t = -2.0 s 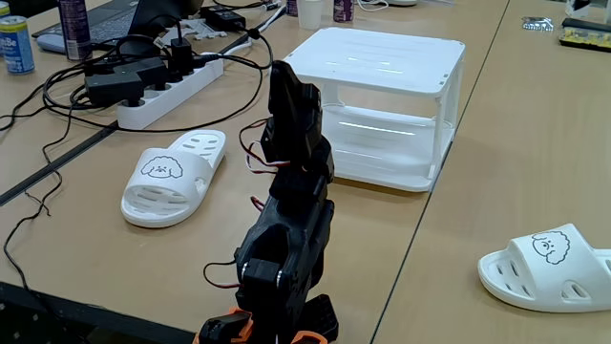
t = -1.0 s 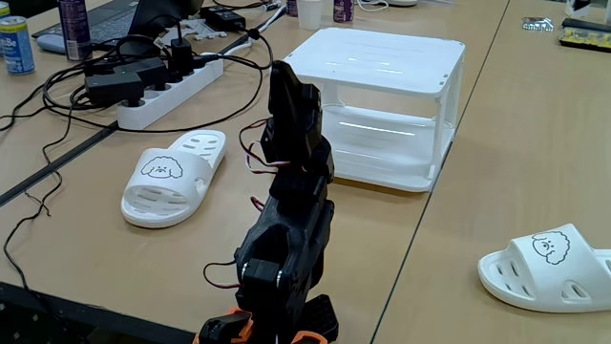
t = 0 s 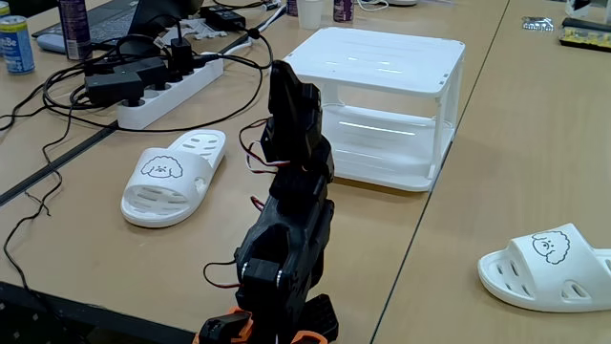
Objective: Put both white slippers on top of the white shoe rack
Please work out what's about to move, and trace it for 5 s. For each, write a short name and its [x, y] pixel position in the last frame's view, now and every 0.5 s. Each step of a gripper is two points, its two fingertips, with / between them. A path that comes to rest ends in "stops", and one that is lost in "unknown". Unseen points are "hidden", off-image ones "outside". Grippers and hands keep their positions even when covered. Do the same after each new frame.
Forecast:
gripper: [280, 61]/[280, 60] outside [389, 2]/[389, 3] [316, 39]/[316, 40] [229, 75]/[229, 76] [179, 106]/[179, 107] [152, 145]/[152, 146] [149, 182]/[149, 183] [139, 185]/[140, 186] [143, 203]/[143, 205] [173, 202]/[173, 203]

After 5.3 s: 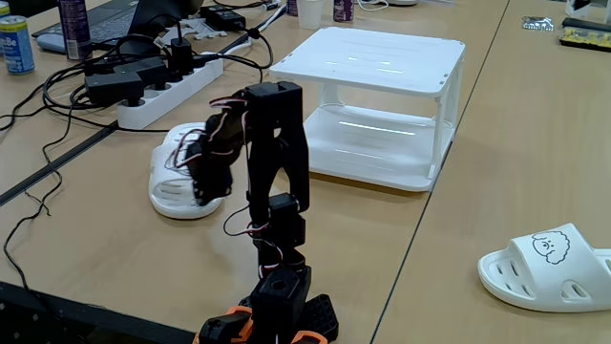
white slipper with dog print: [188, 170] [189, 174] [189, 174] [189, 174] [189, 174] [189, 174] [189, 173] [189, 173] [185, 153] [180, 122] [173, 74]
gripper: [203, 199]/[203, 199] [214, 197]/[214, 197] [196, 182]/[198, 193] [188, 159]/[189, 171] [194, 173]/[195, 190] [213, 167]/[213, 185] [199, 167]/[200, 184] [185, 161]/[186, 179] [185, 155]/[185, 159] [179, 110]/[179, 112] [176, 61]/[176, 64]

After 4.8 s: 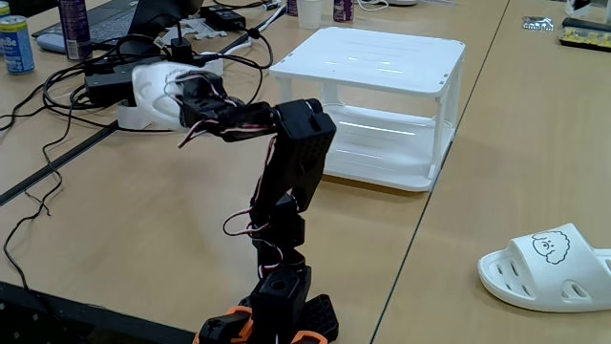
white slipper with dog print: [176, 96] [170, 42] [241, 9] [281, 13] [312, 18] [335, 19] [330, 20] [324, 21] [322, 26] [324, 34] [324, 41]
gripper: [179, 80]/[178, 83] [177, 23]/[177, 25] outside outside outside/[312, 0] [326, 1]/[326, 3] [320, 2]/[320, 4] [312, 2]/[311, 4] [318, 9]/[317, 11] [318, 9]/[314, 22] [324, 9]/[319, 26]

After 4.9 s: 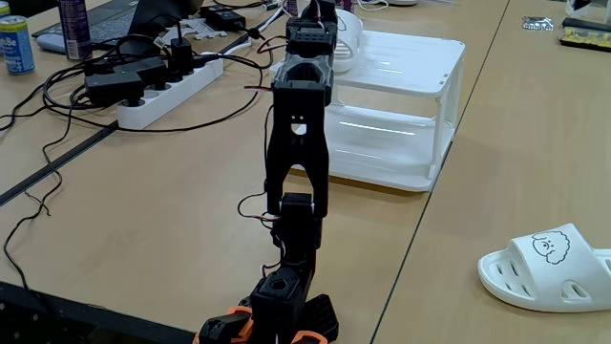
gripper: [324, 9]/[320, 26] [325, 31]/[320, 48] [322, 22]/[317, 39] [372, 30]/[371, 32] [365, 57]/[364, 59] [347, 56]/[347, 57] [368, 58]/[367, 59] [531, 120]/[530, 121] [516, 212]/[507, 221] [509, 223]/[497, 237] [506, 241]/[494, 255]

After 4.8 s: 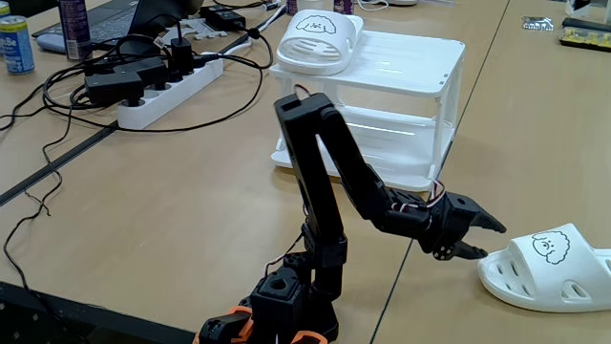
white slipper with dog print: [559, 271] [559, 271] [559, 271] [563, 269] [567, 267] [571, 265] [547, 173] [524, 82] [475, 31] [438, 25] [402, 19]
gripper: [507, 235]/[495, 249] [534, 240]/[522, 254] [558, 248]/[546, 262] [548, 245]/[535, 260] [560, 241]/[547, 255] [564, 237]/[562, 239] [558, 150]/[556, 152] [518, 41]/[517, 44] [442, 3]/[441, 6] outside outside

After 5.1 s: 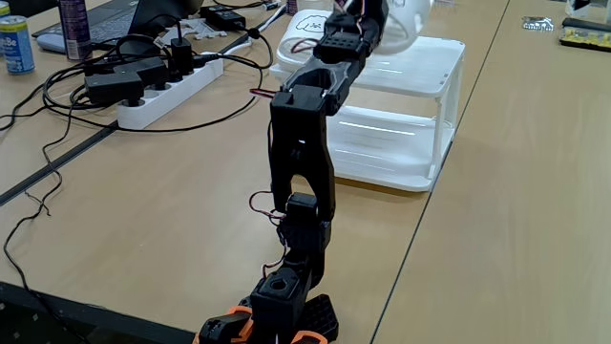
white slipper with dog print: [394, 18] [396, 44] [397, 50] [400, 50] [403, 50] [398, 44] [398, 44] [399, 46] [395, 51] stops
gripper: outside [387, 19]/[386, 22] [389, 29]/[388, 32] [400, 29]/[399, 32] [399, 28]/[398, 31] [391, 20]/[391, 22] [391, 23]/[390, 26] [391, 23]/[391, 26] [393, 23]/[388, 39] [387, 29]/[382, 45] [387, 29]/[382, 44]

